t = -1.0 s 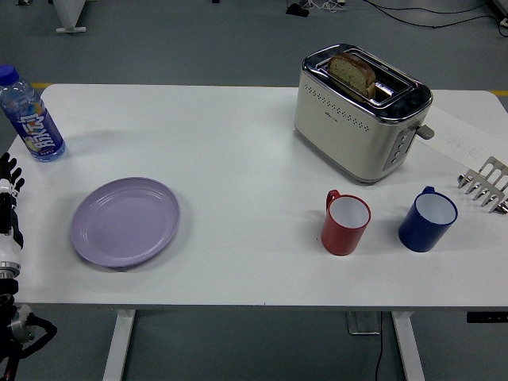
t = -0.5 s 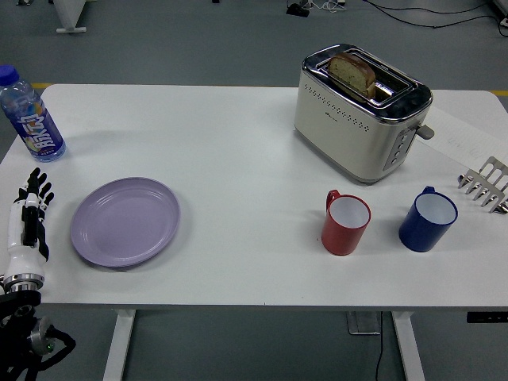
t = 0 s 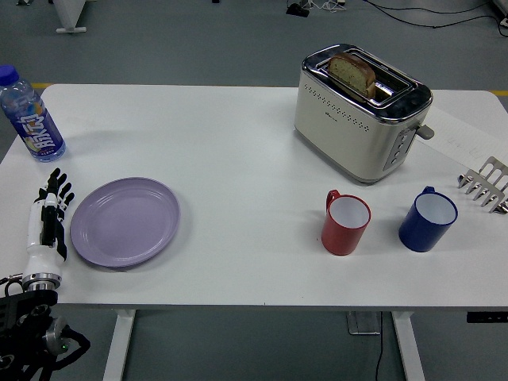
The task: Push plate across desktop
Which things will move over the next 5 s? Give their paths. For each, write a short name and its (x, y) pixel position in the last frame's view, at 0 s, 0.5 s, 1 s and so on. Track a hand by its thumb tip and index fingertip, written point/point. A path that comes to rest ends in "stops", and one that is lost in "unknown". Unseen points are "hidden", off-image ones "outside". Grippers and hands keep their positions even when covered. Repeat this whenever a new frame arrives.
purple plate: (125, 222) (135, 221) (148, 219) (162, 220) (182, 227) (198, 231) (204, 233) (213, 237) (226, 243) (232, 245) (233, 245)
black and white robot hand: (41, 189)/(58, 169) (61, 189)/(77, 169) (72, 187)/(89, 167) (89, 189)/(106, 169) (111, 190)/(129, 171) (128, 190)/(148, 171) (135, 191)/(156, 173) (146, 189)/(167, 172) (162, 190)/(185, 174) (168, 189)/(191, 173) (169, 186)/(192, 170)

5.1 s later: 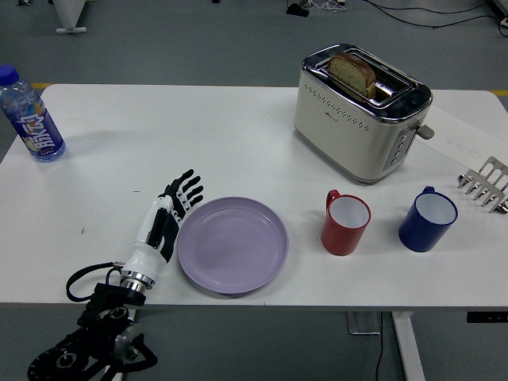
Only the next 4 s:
black and white robot hand: (169, 186)/(192, 170) (128, 161)/(151, 143) (24, 131)/(49, 125) (0, 129)/(8, 121) (0, 128)/(8, 121) (0, 129)/(8, 121) (0, 132)/(14, 125) (0, 130)/(13, 123) (0, 128)/(9, 120)

